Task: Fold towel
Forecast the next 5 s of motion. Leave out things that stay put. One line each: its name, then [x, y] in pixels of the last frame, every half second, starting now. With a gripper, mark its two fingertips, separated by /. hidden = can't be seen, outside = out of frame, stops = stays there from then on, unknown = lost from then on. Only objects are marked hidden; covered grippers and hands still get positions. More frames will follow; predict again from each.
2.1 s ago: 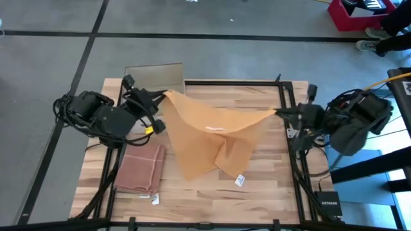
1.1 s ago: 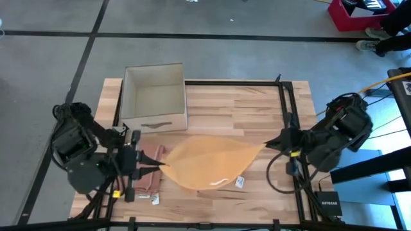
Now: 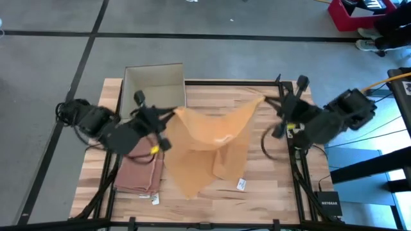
orange shorts: [208, 145] [211, 138] [212, 148] [212, 162] [211, 165] [209, 166] stops
robot's left gripper: [178, 110]/[178, 110] [178, 81]/[179, 82] [180, 142]/[180, 142] [158, 159]/[158, 159] [142, 167]/[142, 168] [154, 152]/[154, 152] [170, 166]/[171, 166] [169, 172]/[169, 173] [169, 171]/[170, 174] [168, 184]/[168, 189] [161, 179]/[162, 187]
robot's right gripper: [263, 99]/[263, 99] [264, 80]/[264, 80] [268, 141]/[268, 141] [276, 163]/[276, 163] [274, 167]/[274, 167] [267, 167]/[267, 167] [252, 173]/[252, 173] [249, 173]/[249, 173] stops

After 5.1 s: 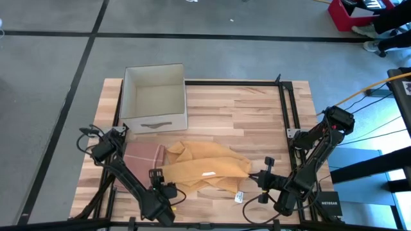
robot's left gripper: [161, 179]/[162, 187] [159, 175]/[161, 182] [158, 175]/[159, 178] [159, 183]/[159, 184] [161, 185]/[162, 187] [172, 198]/[172, 200] [167, 191]/[167, 193] [166, 194]/[167, 202] [165, 195]/[165, 203] [166, 191]/[168, 198] [167, 186]/[169, 193]

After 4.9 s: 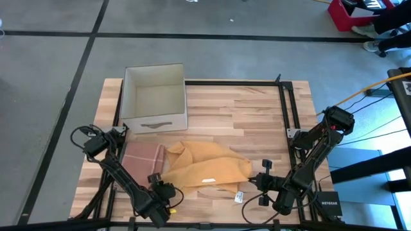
orange shorts: [205, 167] [205, 167] [205, 167] [204, 167] [204, 168] [204, 169] [207, 162] [210, 148] [211, 139] [207, 142] [204, 152]
robot's left gripper: [166, 188]/[168, 195] [166, 180]/[169, 186] [163, 181]/[164, 185] [161, 189]/[161, 189] [161, 190]/[161, 190] [159, 189]/[159, 190] [164, 163]/[164, 163] [163, 119]/[163, 119] [174, 104]/[174, 104] [162, 108]/[163, 108] [154, 133]/[154, 133]
robot's right gripper: [248, 180]/[248, 180] [248, 180]/[248, 180] [248, 180]/[248, 180] [247, 179]/[247, 178] [243, 177]/[244, 177] [245, 171]/[245, 171] [256, 140]/[256, 140] [268, 96]/[268, 96] [269, 80]/[269, 80] [268, 88]/[268, 88] [265, 119]/[265, 119]

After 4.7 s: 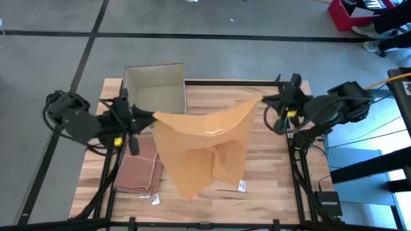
orange shorts: [205, 145] [204, 156] [203, 164] [203, 166] [202, 167] [202, 166] [202, 166] [202, 166] [202, 164] [205, 154] [215, 137]
robot's left gripper: [161, 116]/[161, 116] [151, 138]/[151, 138] [147, 153]/[147, 154] [159, 170]/[159, 170] [156, 167]/[156, 167] [155, 164]/[156, 166] [159, 157]/[160, 162] [155, 151]/[157, 154] [159, 156]/[159, 157] [165, 133]/[165, 133] [160, 89]/[160, 89]
robot's right gripper: [262, 98]/[262, 98] [271, 136]/[271, 136] [265, 150]/[265, 150] [250, 171]/[250, 171] [247, 169]/[247, 169] [246, 170]/[246, 170] [246, 171]/[246, 170] [246, 171]/[246, 171] [247, 167]/[247, 167] [262, 131]/[262, 131] [278, 74]/[278, 74]

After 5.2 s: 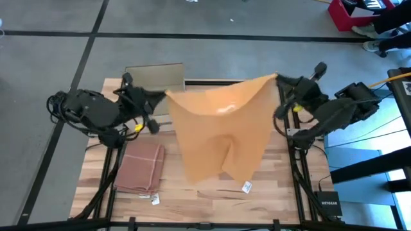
orange shorts: [222, 129] [215, 157] [217, 175] [221, 169] [218, 156] [215, 154] [211, 165] [210, 170] stops
robot's left gripper: [167, 91]/[167, 91] [158, 139]/[158, 140] [128, 136]/[128, 136] [145, 118]/[145, 119] [154, 115]/[154, 115] [159, 107]/[159, 107] [163, 127]/[163, 127] [170, 158]/[171, 158] [181, 182]/[181, 182] [183, 183]/[183, 184] [185, 174]/[185, 175]
robot's right gripper: [275, 75]/[275, 75] [274, 142]/[274, 142] [318, 151]/[318, 150] [300, 128]/[301, 127] [279, 108]/[280, 107] [272, 104]/[272, 104] [258, 126]/[258, 126] [254, 146]/[254, 146] [251, 169]/[251, 169] [239, 173]/[239, 173] [222, 142]/[222, 142]

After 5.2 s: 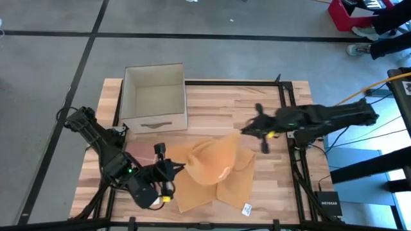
orange shorts: [211, 171] [212, 169] [213, 167] [218, 155] [225, 142] [227, 128] [227, 110] [228, 92] [229, 118] [231, 144] [232, 171]
robot's left gripper: [185, 166]/[185, 166] [186, 155]/[186, 156] [197, 129]/[197, 130] [194, 91]/[194, 92] [203, 88]/[203, 89] [191, 49]/[191, 49] [171, 34]/[171, 35] [159, 35]/[160, 35] [162, 51]/[162, 51] [147, 87]/[147, 87] [150, 149]/[150, 149]
robot's right gripper: [238, 133]/[238, 133] [262, 145]/[262, 145] [254, 132]/[254, 132] [261, 100]/[261, 100] [270, 82]/[270, 82] [278, 57]/[278, 57] [297, 40]/[297, 40] [302, 39]/[302, 39] [306, 52]/[306, 52] [314, 101]/[314, 101] [326, 160]/[326, 160]

